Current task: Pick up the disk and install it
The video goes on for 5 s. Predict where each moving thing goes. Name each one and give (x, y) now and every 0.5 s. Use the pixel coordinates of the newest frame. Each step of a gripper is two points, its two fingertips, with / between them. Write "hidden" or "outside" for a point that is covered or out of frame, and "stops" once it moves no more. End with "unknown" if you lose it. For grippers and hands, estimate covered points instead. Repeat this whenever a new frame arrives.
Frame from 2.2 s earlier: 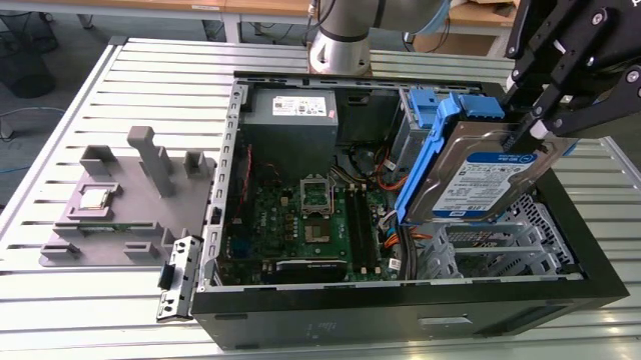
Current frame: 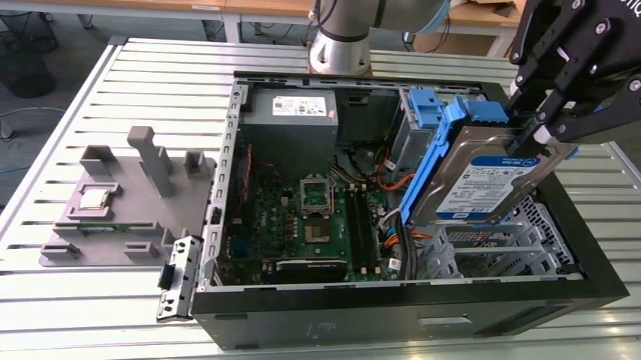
hard disk in blue caddy: (482, 167) (487, 168) (490, 170) (491, 172) (494, 174) (498, 175) (501, 176) (504, 176) (508, 177) (512, 178) (516, 180)
gripper: (501, 125)/(513, 149) (510, 126)/(522, 150) (511, 130)/(524, 154) (513, 133)/(525, 157) (518, 135)/(531, 159) (519, 135)/(532, 160) (520, 135)/(533, 160) (526, 136)/(539, 160) (535, 136)/(549, 160) (542, 136)/(556, 160) (542, 140)/(556, 164)

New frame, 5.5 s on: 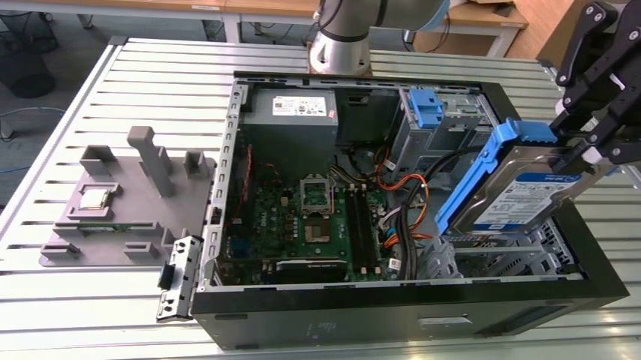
hard disk in blue caddy: (520, 181) (522, 182) (525, 183) (528, 184) (529, 185) stops
gripper: (549, 140)/(563, 164) (557, 142)/(572, 166) (557, 144)/(572, 168) (559, 144)/(574, 168) (564, 145)/(578, 169) (565, 145)/(580, 169) (565, 146)/(580, 170) stops

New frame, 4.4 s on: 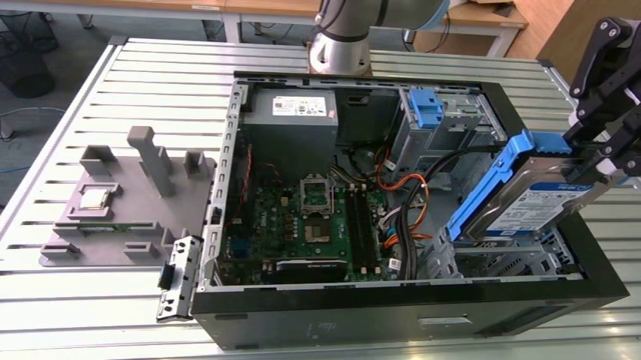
gripper: (565, 149)/(580, 173) (565, 150)/(580, 174) (564, 149)/(578, 173) (563, 149)/(578, 173) (563, 149)/(578, 173) (562, 151)/(577, 174) (561, 152)/(575, 176) (560, 153)/(574, 177) (559, 154)/(573, 178) (558, 156)/(572, 179) (556, 158)/(569, 182)

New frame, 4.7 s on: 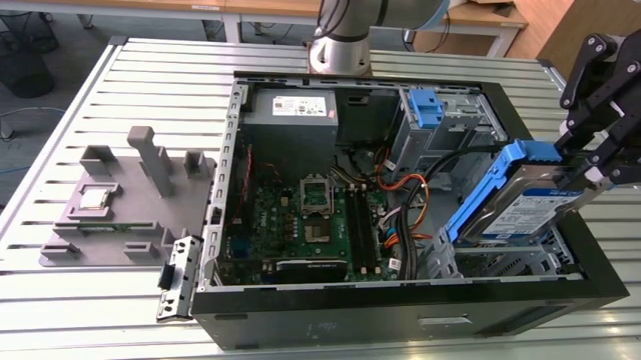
hard disk in blue caddy: (527, 195) (525, 197) (523, 199) (520, 203) (517, 206) (513, 210) (508, 215) (503, 220) (500, 223) (498, 225) (494, 229)
gripper: (557, 157)/(571, 180) (555, 159)/(569, 182) (554, 160)/(568, 183) (551, 164)/(564, 187) (546, 170)/(559, 193) (541, 176)/(553, 199) (534, 184)/(546, 206) (530, 189)/(541, 211) (525, 195)/(536, 216) stops

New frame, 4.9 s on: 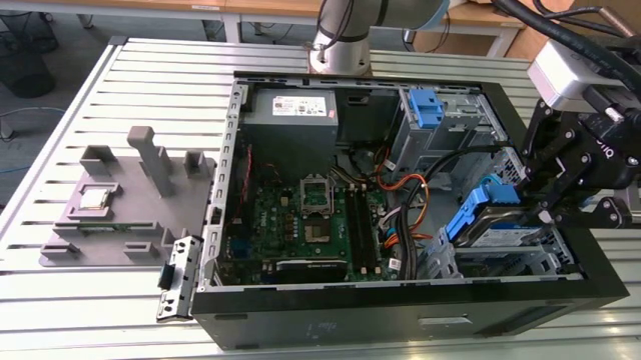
hard disk in blue caddy: (497, 226) (484, 243) (476, 253) stops
gripper: (523, 197)/(533, 219) (522, 194)/(535, 222) (520, 195)/(533, 223) (516, 199)/(528, 226) (512, 201)/(525, 229) (510, 203)/(522, 230) (506, 196)/(518, 223) stops

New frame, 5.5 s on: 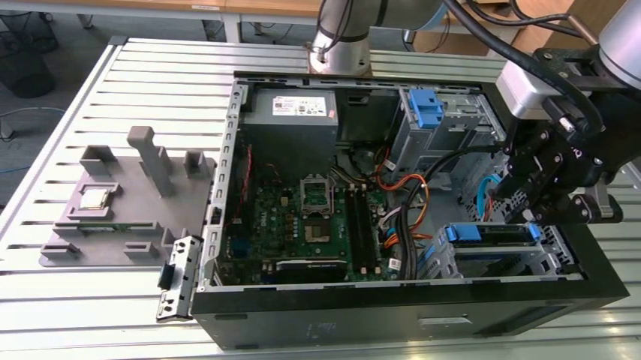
gripper: (508, 192)/(520, 219) (506, 189)/(518, 216) (506, 189)/(518, 215) (506, 188)/(518, 215) (505, 186)/(516, 212) (502, 182)/(514, 207) (501, 179)/(513, 204) (501, 177)/(513, 202) (506, 176)/(517, 201) (511, 177)/(523, 202) (510, 180)/(521, 204)

